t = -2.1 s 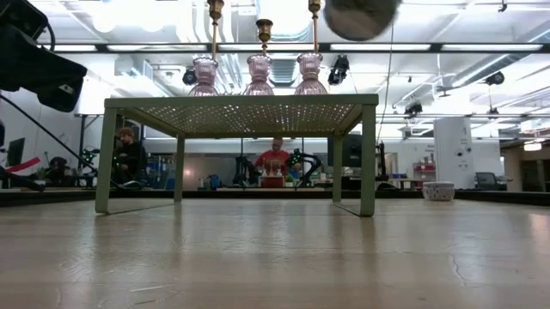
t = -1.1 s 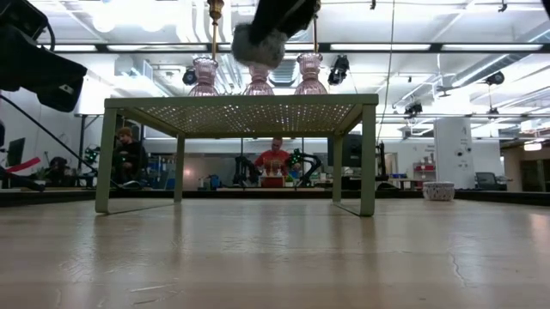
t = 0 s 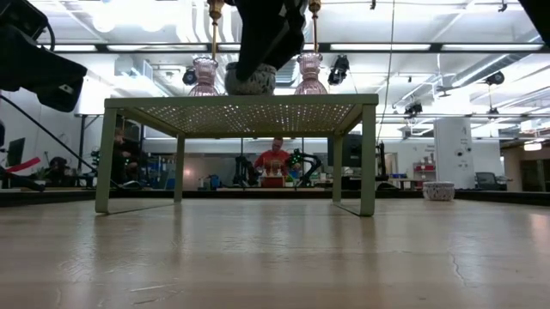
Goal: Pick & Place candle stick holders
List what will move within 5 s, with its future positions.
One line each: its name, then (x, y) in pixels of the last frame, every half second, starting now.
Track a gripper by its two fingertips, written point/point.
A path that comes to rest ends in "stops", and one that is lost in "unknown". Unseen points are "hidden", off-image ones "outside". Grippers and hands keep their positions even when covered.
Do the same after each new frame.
robot's right gripper: (243, 79)/(255, 88) (244, 83)/(257, 91) (244, 83)/(256, 90) (243, 70)/(255, 80) (261, 53)/(269, 64) (339, 57)/(335, 66) (418, 58)/(418, 61) (413, 78)/(431, 83) (410, 114)/(433, 115) (419, 146)/(444, 145) (422, 176)/(449, 172)

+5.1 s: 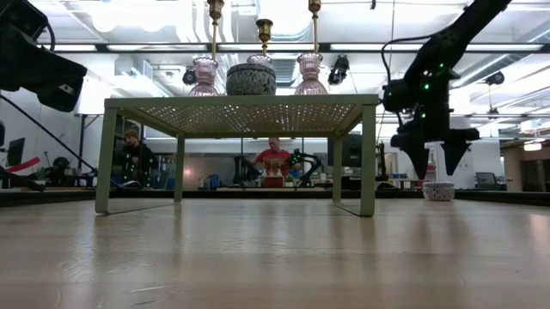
white and purple speckled round tin: (438, 191) (439, 191) (439, 190) (428, 191) (428, 191) (427, 191) (427, 191) (427, 191) (428, 191) (442, 193) (462, 195)
robot's right gripper: (421, 179)/(448, 176) (418, 184)/(447, 180) (418, 189)/(451, 185) (418, 188)/(449, 184) (407, 185)/(440, 183) (407, 192)/(439, 189) (413, 193)/(438, 190) (415, 195)/(439, 191) (416, 198)/(438, 192) (423, 203)/(445, 197) (452, 206)/(470, 197)

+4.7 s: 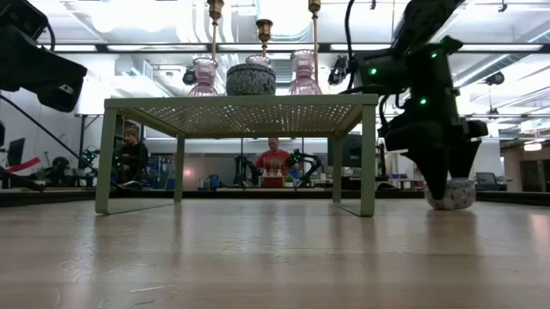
white and purple speckled round tin: (450, 194) (470, 196) (492, 197) (500, 171) (461, 95) (385, 38) (338, 47) (321, 72) (320, 78) stops
robot's right gripper: (442, 205)/(461, 197) (468, 208)/(481, 199) (500, 226)/(511, 211) (503, 205)/(512, 199) (464, 98)/(472, 124) (370, 16)/(378, 54) (312, 51)/(323, 72) (315, 83)/(326, 94) (313, 90)/(324, 100) stops

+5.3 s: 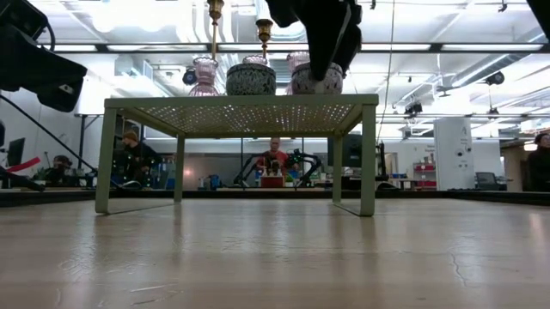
robot's left gripper: (76, 70)/(75, 69) (76, 70)/(75, 69) (76, 70)/(75, 69) (76, 70)/(75, 69) (76, 70)/(75, 69) (76, 70)/(75, 69) (76, 70)/(75, 69) (76, 70)/(75, 69) (76, 70)/(75, 69) (77, 64)/(75, 63) outside
robot's right gripper: (318, 82)/(329, 95) (328, 59)/(335, 74) (360, 33)/(358, 43) (371, 72)/(371, 72) (369, 29)/(369, 29) (395, 35)/(394, 35) (413, 60)/(413, 60) (424, 68)/(424, 68) (439, 52)/(439, 52) (440, 56)/(440, 56) (440, 57)/(440, 57)

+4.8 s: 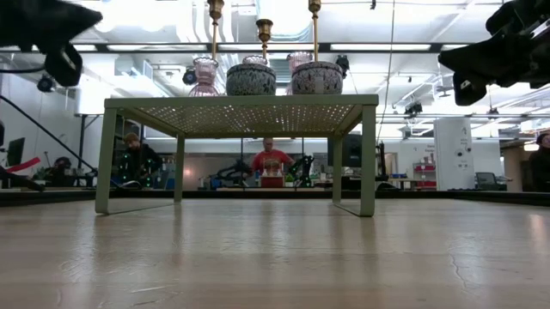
robot's left gripper: (93, 15)/(92, 13) outside outside outside outside outside outside outside outside outside outside

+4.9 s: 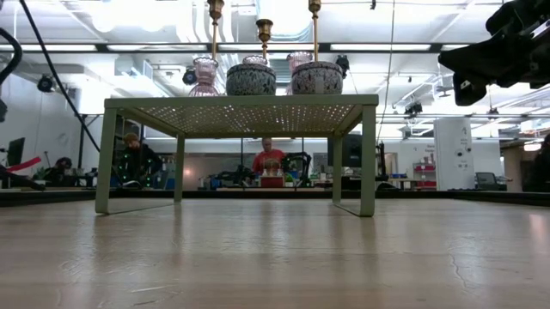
pink patterned round tin: hidden hidden hidden (88, 50) (143, 55) (186, 74) (191, 85) stops
pink glass candlestick holder: (205, 80) (205, 80) (205, 80) (205, 80) (205, 80) (212, 81) stops
robot's left gripper: outside outside outside (14, 97)/outside (165, 73)/(153, 43) (199, 94)/(191, 78) (200, 97)/(195, 81) (202, 92)/(198, 76) (187, 71)/(181, 50) (102, 84)/(95, 62) (63, 157)/(53, 154)

